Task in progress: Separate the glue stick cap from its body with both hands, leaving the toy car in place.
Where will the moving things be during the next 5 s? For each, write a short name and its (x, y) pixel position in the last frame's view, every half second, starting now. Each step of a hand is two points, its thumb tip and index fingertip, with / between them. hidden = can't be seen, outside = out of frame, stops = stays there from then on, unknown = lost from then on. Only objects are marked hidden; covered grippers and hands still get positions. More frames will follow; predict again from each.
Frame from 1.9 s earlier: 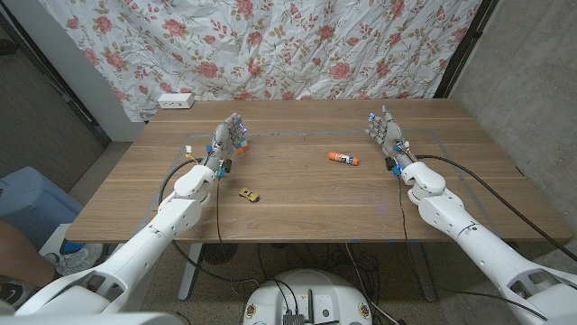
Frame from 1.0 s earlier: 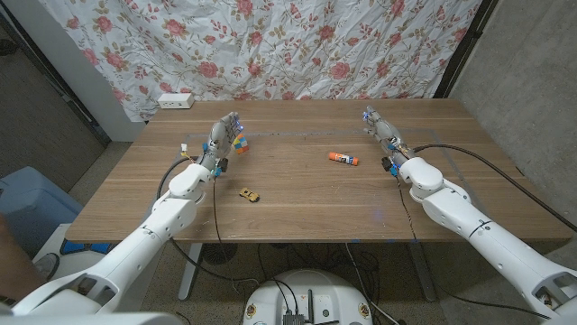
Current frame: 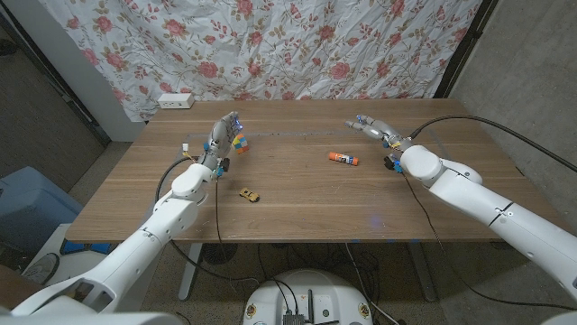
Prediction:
right robot hand: (346, 123)/(357, 117) (344, 132)/(358, 121) (347, 140)/(354, 126) (344, 145)/(352, 131) (340, 151)/(349, 135) (338, 156)/(347, 139) (339, 161)/(346, 144) (340, 164)/(345, 147) (342, 165)/(345, 149) stops

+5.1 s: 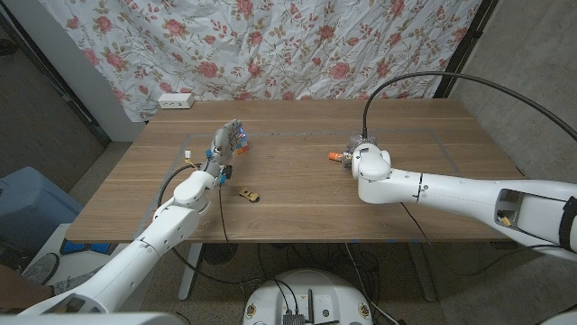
orange glue stick cap: (333, 156) (333, 156) (333, 155) (333, 155) (333, 153) (332, 149) (330, 142) (329, 137) (326, 132) (323, 130) (319, 128)
white and orange glue stick body: (344, 159) (344, 158) (344, 157) (345, 157) (345, 156) (344, 152) (342, 145) (340, 139) (338, 135) (335, 133) (331, 131)
left robot hand: (235, 120)/(241, 124) (236, 119)/(241, 122) (237, 118)/(243, 122) (237, 119)/(243, 122) (238, 119)/(243, 122) (241, 117)/(245, 120) (247, 115)/(250, 117) (251, 114)/(253, 112) (256, 113)/(258, 109) (263, 113)/(264, 107) (269, 113)/(271, 107)
right robot hand: (344, 164)/(346, 153) (345, 163)/(347, 153) (345, 162)/(347, 153) (345, 161)/(347, 153) (345, 160)/(348, 152) (344, 156)/(347, 148) (342, 149)/(345, 141) (340, 144)/(344, 135) (337, 139)/(341, 131) (334, 136)/(338, 129) (330, 134)/(334, 127)

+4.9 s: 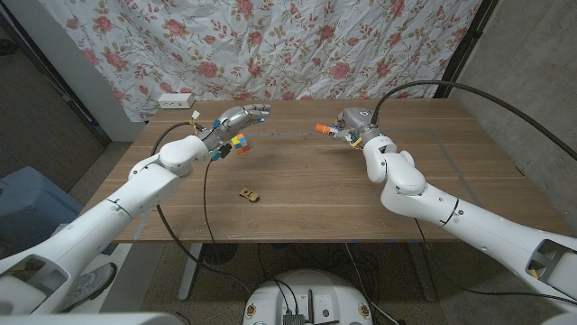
orange glue stick cap: (320, 128) (316, 126) (311, 126) (309, 123) (306, 122) (303, 121) stops
white and orange glue stick body: (332, 132) (327, 130) (324, 128) (321, 126) (319, 124) (316, 123) stops
left robot hand: (268, 113)/(270, 107) (273, 114)/(276, 107) (278, 115)/(281, 107) (285, 116)/(287, 109) (289, 117)/(292, 111) (292, 118)/(295, 112) (295, 119)/(298, 114) (297, 121)/(301, 116) (298, 122)/(302, 116) stops
right robot hand: (331, 135)/(335, 127) (327, 133)/(330, 125) (324, 132)/(327, 124) (321, 130)/(324, 122) (319, 129)/(322, 120) (317, 129)/(319, 119) stops

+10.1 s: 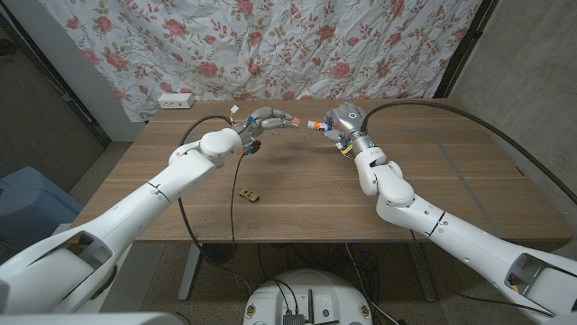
orange glue stick cap: (296, 121) (292, 121) (288, 124) (285, 127) (281, 129) (277, 134) (275, 138) (272, 144) (268, 148) (265, 152) (263, 155)
white and orange glue stick body: (322, 126) (325, 127) (327, 128) (331, 130) (335, 134) (339, 139) (341, 144) (342, 149) (343, 152) stops
left robot hand: (298, 125)/(296, 118) (295, 125)/(292, 118) (291, 129)/(288, 121) (287, 132)/(285, 124) (282, 135)/(281, 127) (278, 138)/(277, 131) (275, 143)/(274, 135) (272, 148)/(272, 140) (268, 152)/(268, 144) (265, 156)/(265, 149) (264, 159)/(263, 152)
right robot hand: (324, 133)/(325, 121) (326, 133)/(328, 122) (330, 134)/(331, 124) (334, 135)/(335, 125) (337, 138)/(339, 129) (340, 143)/(342, 134) (343, 148)/(345, 138) (344, 153)/(346, 143) (345, 156)/(346, 146) stops

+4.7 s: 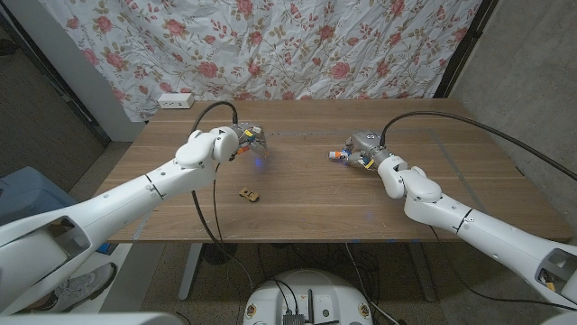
left robot hand: (264, 158)/(264, 151) (264, 160)/(262, 153) (263, 162)/(261, 155) (262, 163)/(259, 157) (263, 165)/(257, 158) (264, 166)/(255, 158) (264, 167)/(254, 158) (264, 168)/(254, 159) (266, 168)/(254, 159) (268, 165)/(257, 157) (271, 161)/(263, 148)
right robot hand: (345, 160)/(346, 150) (344, 161)/(345, 151) (344, 162)/(344, 152) (343, 162)/(343, 153) (343, 163)/(343, 153) (343, 165)/(343, 153) (343, 168)/(341, 153) (340, 171)/(340, 153) (337, 172)/(339, 152) (336, 168)/(339, 148) (335, 161)/(338, 144)

